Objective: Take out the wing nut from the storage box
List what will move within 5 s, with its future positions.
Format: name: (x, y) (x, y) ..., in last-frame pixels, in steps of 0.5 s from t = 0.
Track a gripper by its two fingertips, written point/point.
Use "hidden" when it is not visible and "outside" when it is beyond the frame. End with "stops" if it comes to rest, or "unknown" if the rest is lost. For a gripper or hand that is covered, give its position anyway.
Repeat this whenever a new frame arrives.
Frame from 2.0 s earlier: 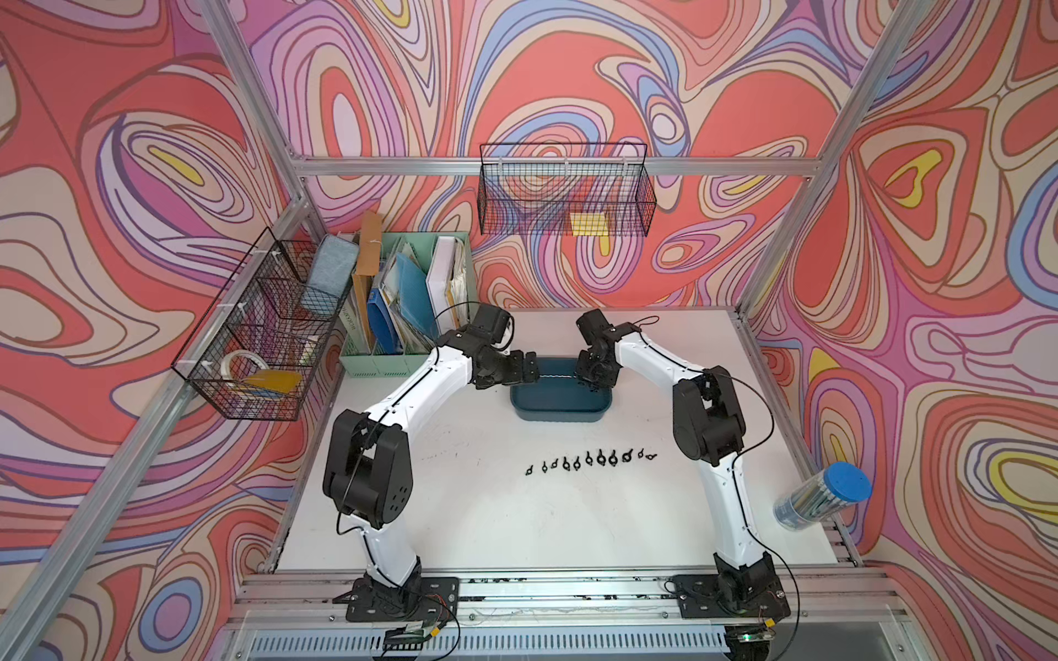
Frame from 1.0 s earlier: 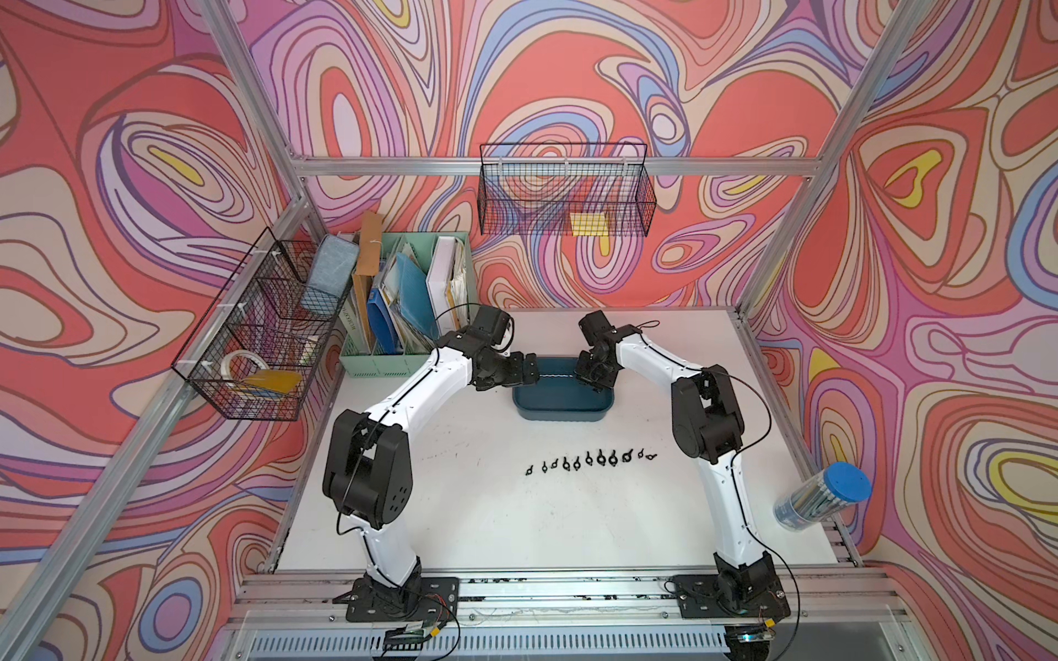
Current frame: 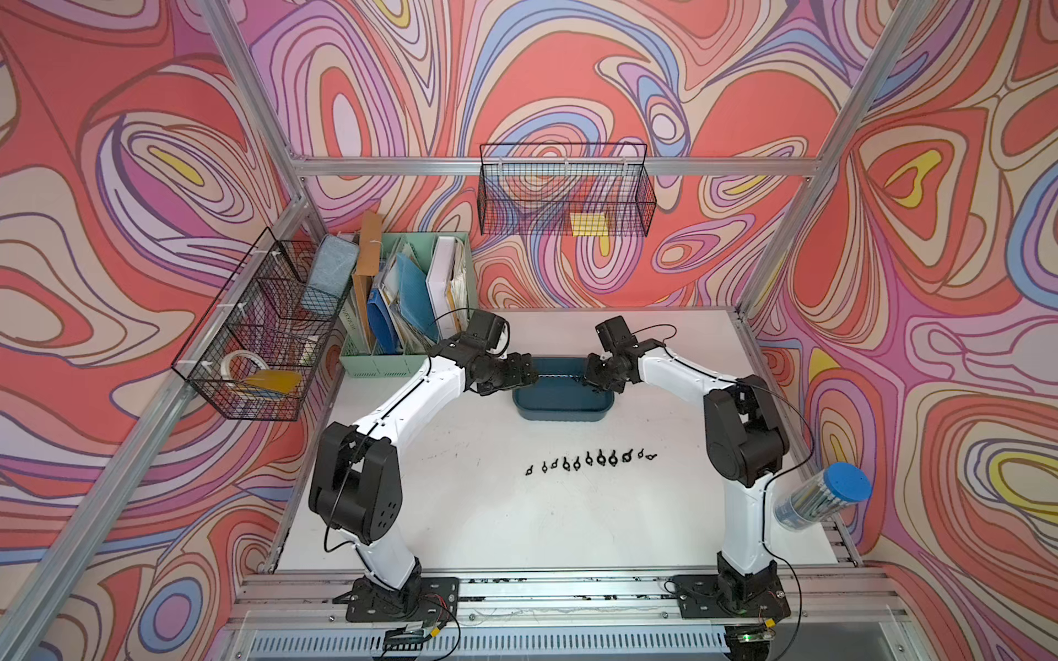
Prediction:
black wing nut: (584, 382) (580, 377) (570, 373) (566, 371) (563, 368) (560, 366) (557, 365) (554, 365) (536, 389) (520, 451) hidden
robot's left gripper: (506, 384)/(537, 376) (522, 385)/(540, 377) (540, 384)/(553, 381) (551, 379)/(559, 377) (551, 377)/(557, 376) (550, 372)/(555, 371) (553, 371)/(554, 370) (551, 370)/(552, 370) (538, 385)/(539, 385) (513, 441)/(514, 441) (516, 472)/(516, 473)
robot's right gripper: (587, 381)/(588, 381) (580, 367)/(581, 367) (566, 368)/(567, 369) (561, 367)/(562, 368) (557, 367)/(558, 368) (555, 367)/(556, 368) (555, 367)/(556, 368) (553, 363)/(560, 372) (560, 358)/(579, 376) (560, 360)/(585, 380) (560, 365)/(585, 385)

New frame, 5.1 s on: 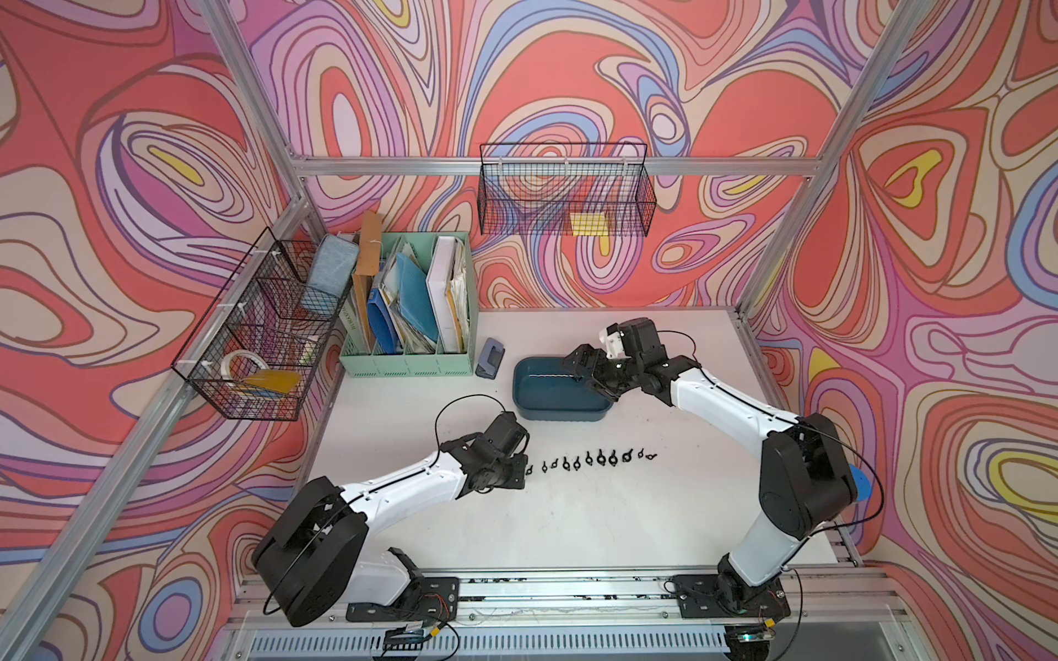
robot's left gripper: (516, 473)/(517, 473) (516, 476)/(517, 476) (514, 475)/(521, 476) (510, 455)/(529, 457) (490, 415)/(531, 414) (476, 400)/(517, 396) (476, 398)/(517, 394) (476, 394)/(516, 391) (475, 395)/(515, 391) (476, 395)/(514, 392) (485, 401)/(518, 395)
robot's right gripper: (560, 366)/(585, 385) (560, 366)/(585, 385) (560, 366)/(585, 385) (561, 368)/(587, 387) (569, 364)/(599, 378) (574, 379)/(585, 385) (575, 377)/(582, 383) (576, 374)/(581, 379) (578, 377)/(580, 379) (577, 378)/(578, 379) (577, 367)/(581, 370)

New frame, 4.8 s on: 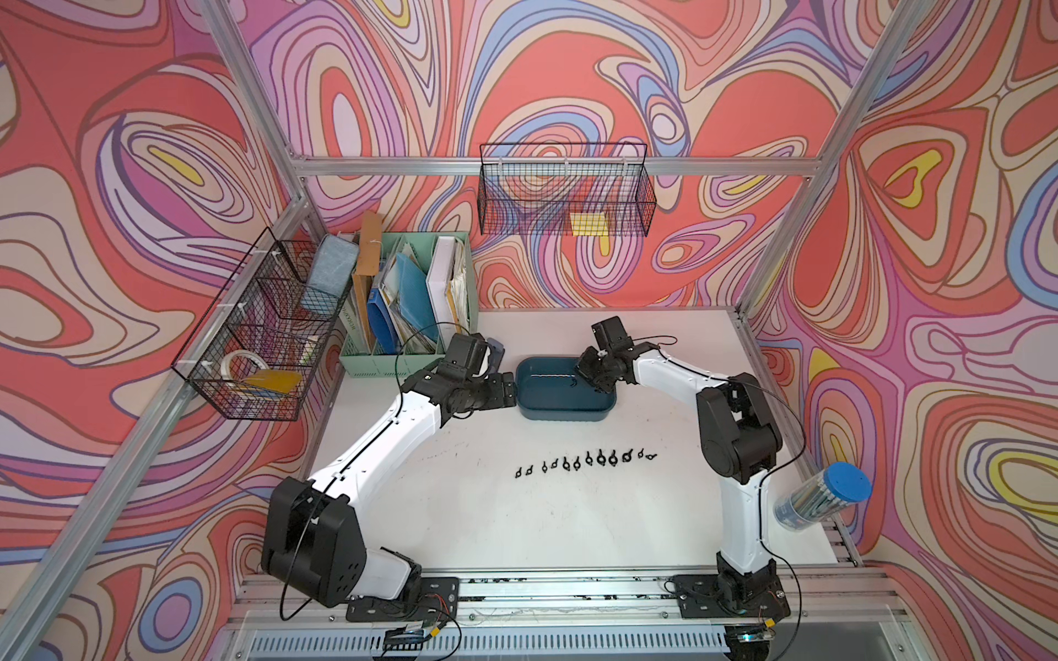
black wing nut: hidden hidden hidden hidden hidden hidden (569, 366) (562, 367) (555, 369) stops
robot's left gripper: (482, 397)/(516, 391) (483, 404)/(518, 397) (482, 404)/(518, 397) (482, 404)/(518, 397) (482, 404)/(518, 397) (487, 402)/(519, 394) (510, 391)/(528, 384) (528, 379)/(541, 375) (535, 379)/(543, 377) stops
robot's right gripper: (580, 374)/(580, 375) (574, 374)/(581, 378) (574, 383)/(583, 387) (574, 382)/(581, 386) (573, 380)/(574, 380) (575, 384)/(576, 385) (568, 360)/(569, 360) (551, 366)/(552, 367) (545, 369)/(545, 369) stops

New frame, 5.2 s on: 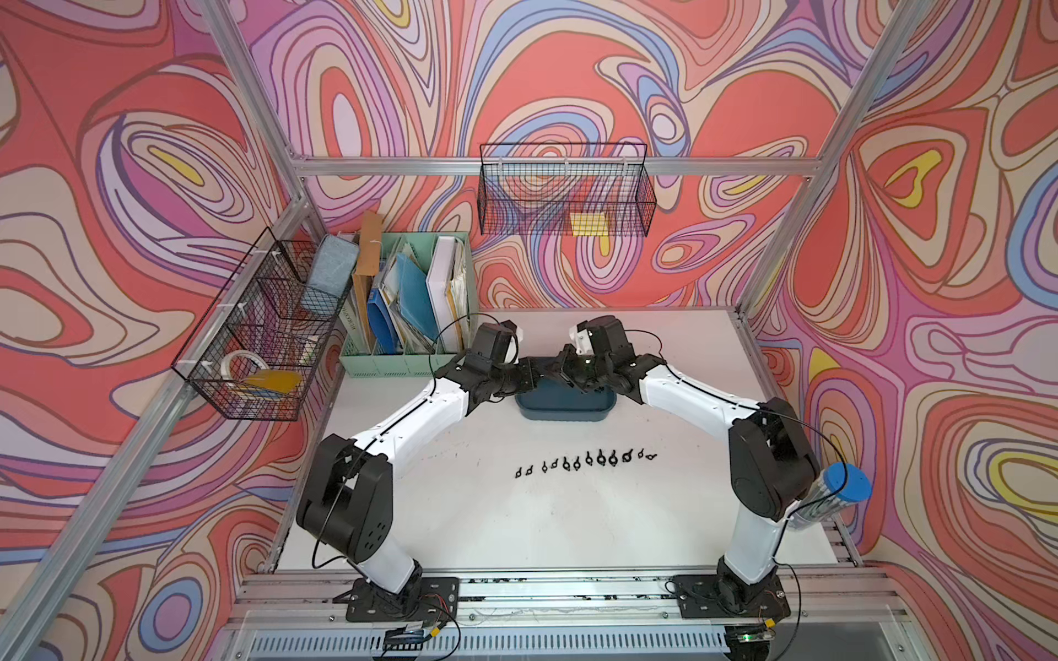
black wing nut: (547, 369) (544, 369) (519, 403) (511, 461) hidden hidden hidden (508, 473) stops
robot's left gripper: (539, 377)/(540, 377) (537, 376)/(538, 376) (519, 400)/(521, 400) (503, 457)/(504, 457) (504, 474)/(505, 474) (504, 479)/(505, 479) (501, 481)/(514, 482) (497, 448)/(521, 451) (483, 411)/(525, 412) (484, 400)/(525, 400) (484, 398)/(525, 398)
robot's right gripper: (540, 370)/(541, 371) (539, 367)/(548, 374) (552, 354)/(573, 371) (553, 359)/(580, 377) (553, 362)/(581, 379) (553, 363)/(582, 380) (556, 367)/(585, 384) (563, 362)/(596, 370) (586, 374)/(600, 374) (593, 380)/(601, 379) (597, 384)/(603, 383)

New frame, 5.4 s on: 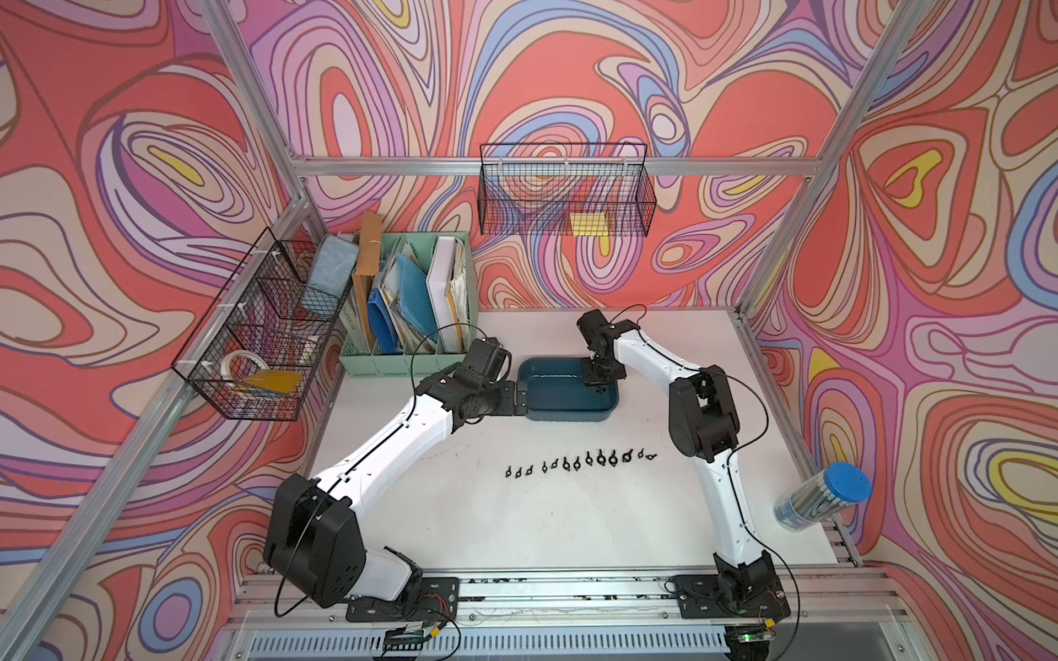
robot's right gripper: (598, 382)/(599, 382) (607, 370)/(608, 370) (643, 402)/(645, 403) (668, 449)/(669, 450) (665, 455)/(666, 455) (661, 438)/(675, 444) (629, 386)/(648, 392) (606, 391)/(615, 393) (614, 392)/(616, 392) (610, 411)/(613, 412) (600, 399)/(603, 400)

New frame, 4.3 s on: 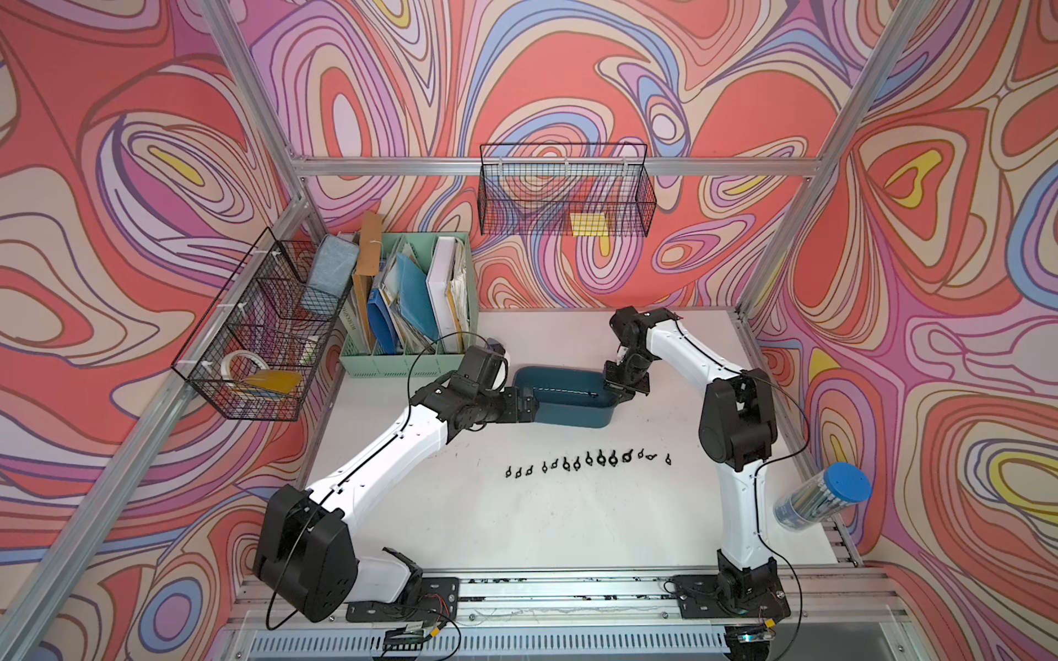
dark teal storage box: (564, 397) (564, 395) (549, 392) (546, 386) (545, 385) (544, 383) (548, 383) (555, 384) (560, 385) stops
robot's left gripper: (499, 407)/(537, 405) (497, 411)/(536, 408) (499, 400)/(538, 396) (511, 402)/(541, 398) (516, 393)/(545, 390) (499, 386)/(536, 383) (490, 385)/(530, 384) stops
robot's right gripper: (610, 403)/(613, 404) (611, 403)/(614, 404) (591, 397)/(594, 397) (580, 388)/(593, 391) (571, 358)/(586, 362) (563, 380)/(572, 385) (568, 380)/(574, 387) (575, 375)/(581, 383) stops

